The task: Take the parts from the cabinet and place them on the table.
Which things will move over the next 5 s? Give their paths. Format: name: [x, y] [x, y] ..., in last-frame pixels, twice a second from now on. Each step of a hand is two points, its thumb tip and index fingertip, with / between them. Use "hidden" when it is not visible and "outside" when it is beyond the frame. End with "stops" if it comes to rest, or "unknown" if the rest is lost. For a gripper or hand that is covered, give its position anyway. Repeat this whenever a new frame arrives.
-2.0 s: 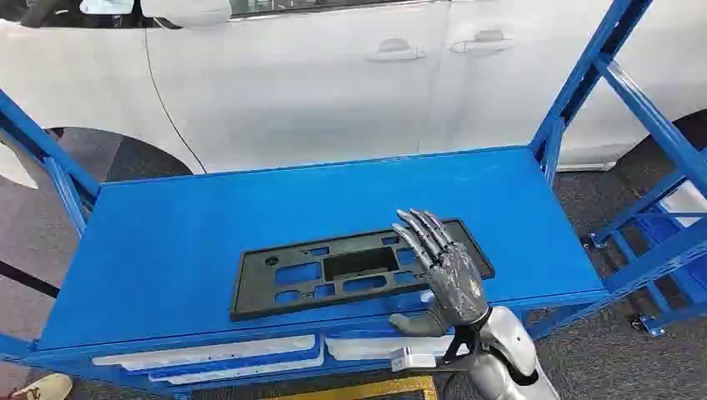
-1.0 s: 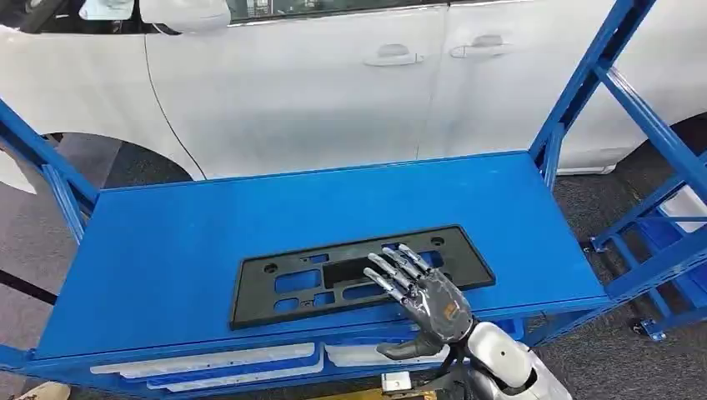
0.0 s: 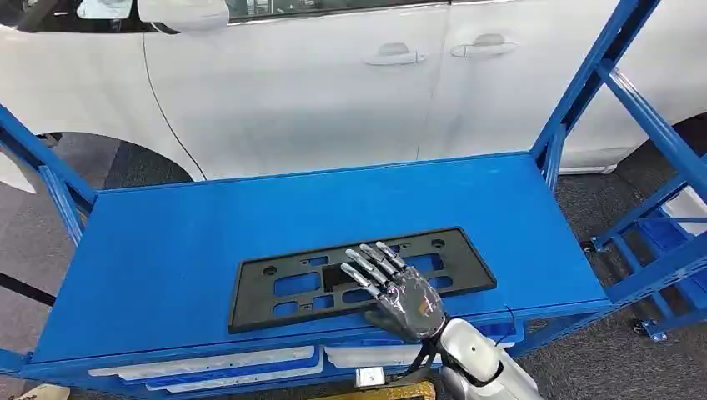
black license plate holder: [360, 278] [378, 281] [352, 270] [359, 255] [363, 254] [345, 207] [369, 194] [404, 192] [453, 215] [482, 290] [486, 271]
right robot hand: [365, 315]/[341, 266] [353, 312]/[321, 266] [330, 295]/[295, 264] [329, 281]/[313, 270] [332, 280]/[315, 268] [346, 237]/[336, 220] [372, 228]/[367, 218] [401, 230]/[398, 231] [450, 256]/[450, 259] [492, 297]/[500, 300] [513, 280]/[524, 282]

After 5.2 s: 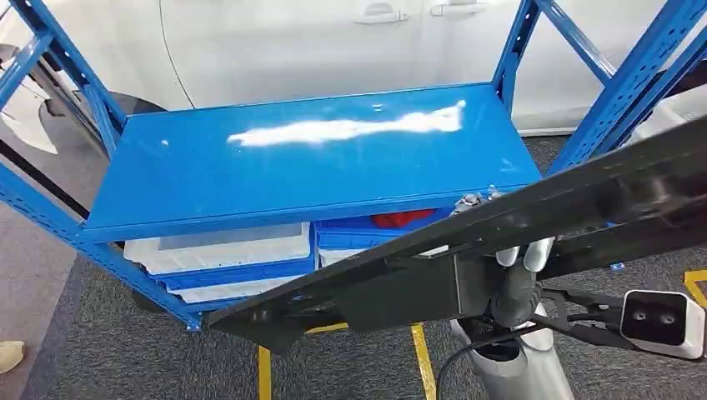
black license plate holder: [486, 253] [490, 271] [486, 264] [487, 258] [488, 276] [495, 326] [495, 358] [493, 352] [493, 308] [478, 239] [472, 197]
right robot hand: [519, 266]/[531, 270] [507, 286]/[515, 291] [497, 292]/[504, 296] [498, 290]/[506, 294] [500, 301]/[510, 304] [526, 344]/[540, 338] [555, 379]/[571, 368] [557, 375]/[570, 368] [516, 325]/[522, 324] [479, 266]/[480, 266] [463, 231]/[460, 231]

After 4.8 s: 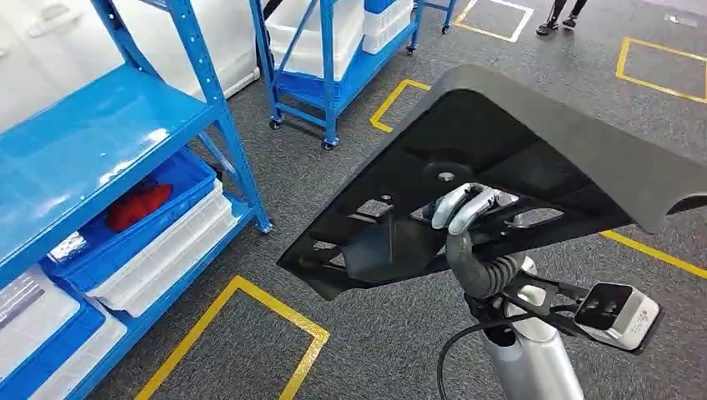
black license plate holder: [470, 198] [477, 196] [483, 194] [482, 192] [485, 186] [490, 195] [489, 200] [487, 199] [484, 197] [479, 197] [470, 199]
right robot hand: [457, 231]/[454, 231] [471, 231]/[468, 231] [480, 231]/[478, 231] [475, 231]/[472, 230] [477, 226]/[474, 224] [484, 233]/[482, 232] [482, 236]/[480, 235] [480, 236]/[478, 234] [478, 236]/[476, 234] [475, 235]/[473, 233] [470, 235]/[467, 233]

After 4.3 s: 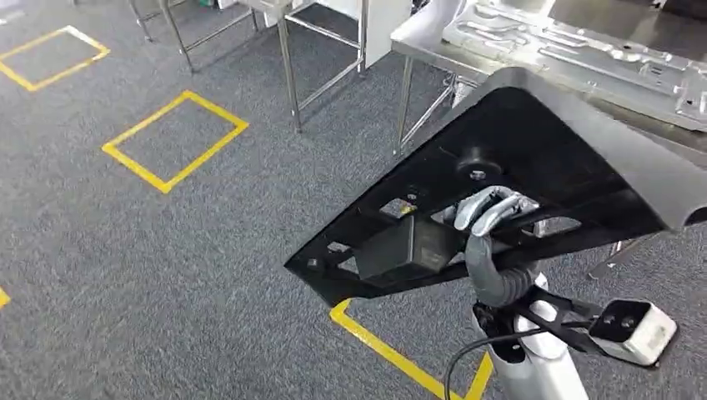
black license plate holder: [483, 197] [474, 199] [464, 200] [455, 202] [465, 207] [471, 207] [475, 207] [478, 206] [482, 201] [484, 199] [488, 189]
right robot hand: [477, 235]/[475, 233] [472, 235]/[469, 233] [466, 235]/[463, 233] [461, 235]/[457, 233] [468, 240]/[464, 238] [474, 241]/[470, 239] [476, 239]/[473, 237] [478, 236]/[476, 234] [481, 232]/[478, 229] [484, 229]/[482, 226] [489, 223]/[486, 220]

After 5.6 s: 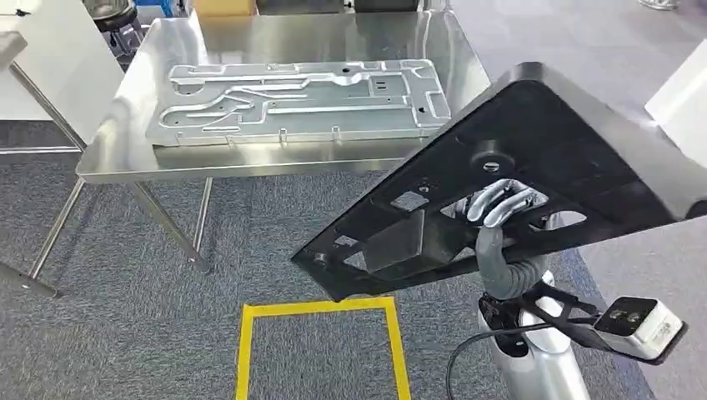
black license plate holder: [489, 191] [497, 190] [495, 191] [494, 192] [499, 196] [536, 88] [473, 118] [440, 159] [430, 181] [421, 186] [416, 188]
right robot hand: [489, 228]/[487, 224] [499, 228]/[498, 224] [497, 230]/[495, 227] [494, 232]/[492, 229] [498, 236]/[497, 233] [531, 109]/[526, 101] [434, 120]/[426, 103] [390, 164]/[379, 148] [376, 184]/[372, 154] [361, 174]/[368, 116] [349, 166]/[365, 86]

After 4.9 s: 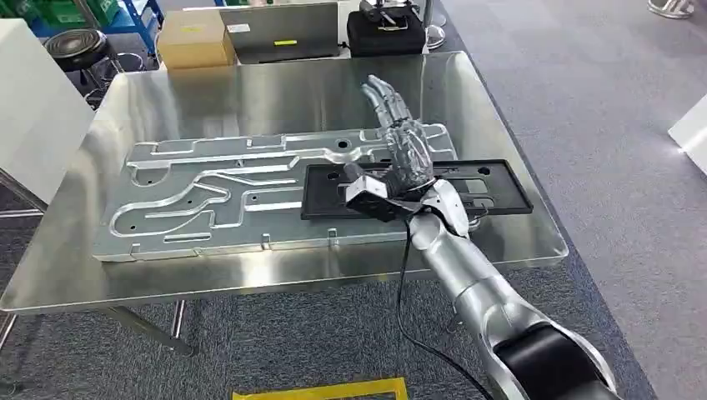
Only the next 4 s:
black license plate holder: [414, 189] [421, 185] [427, 181] [417, 164] [405, 140] [396, 116] [393, 91] [388, 73] [379, 61]
robot's right hand: [365, 118] outside outside outside outside outside outside outside outside

